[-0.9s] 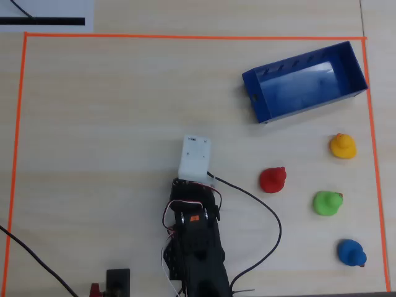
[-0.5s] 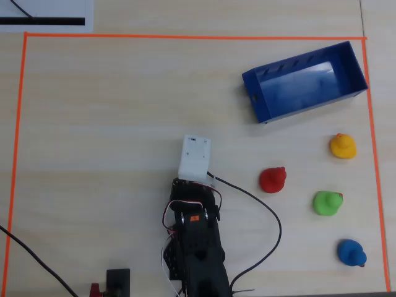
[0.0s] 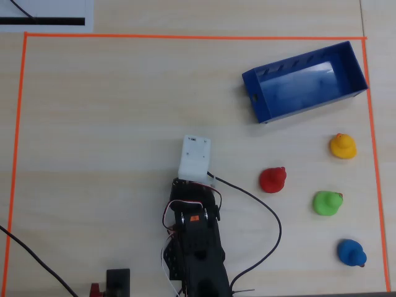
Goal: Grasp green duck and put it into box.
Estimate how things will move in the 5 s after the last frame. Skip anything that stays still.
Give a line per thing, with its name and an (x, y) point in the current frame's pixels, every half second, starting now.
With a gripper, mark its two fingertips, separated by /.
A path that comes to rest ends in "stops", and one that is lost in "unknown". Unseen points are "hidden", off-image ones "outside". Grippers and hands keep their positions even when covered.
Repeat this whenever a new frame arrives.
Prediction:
gripper: (188, 183)/(184, 182) (188, 183)/(184, 182) (188, 183)/(184, 182) (189, 183)/(182, 182) (187, 170)/(187, 170) (227, 113)/(225, 112) (351, 139)/(342, 119) (345, 195)/(336, 167) (342, 216)/(333, 189) (336, 217)/(327, 192) (343, 215)/(341, 210)

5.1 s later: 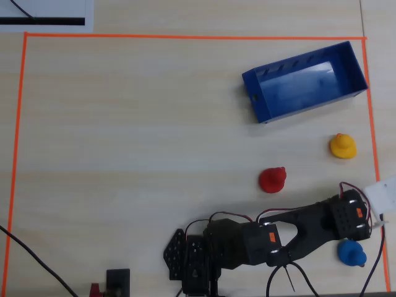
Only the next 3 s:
gripper: (347, 212)/(345, 208) (343, 126)/(341, 122) (313, 84)/(310, 81) (309, 86)/(302, 78) (315, 84)/(309, 76) (215, 141)/(215, 141) (195, 181)/(195, 181)

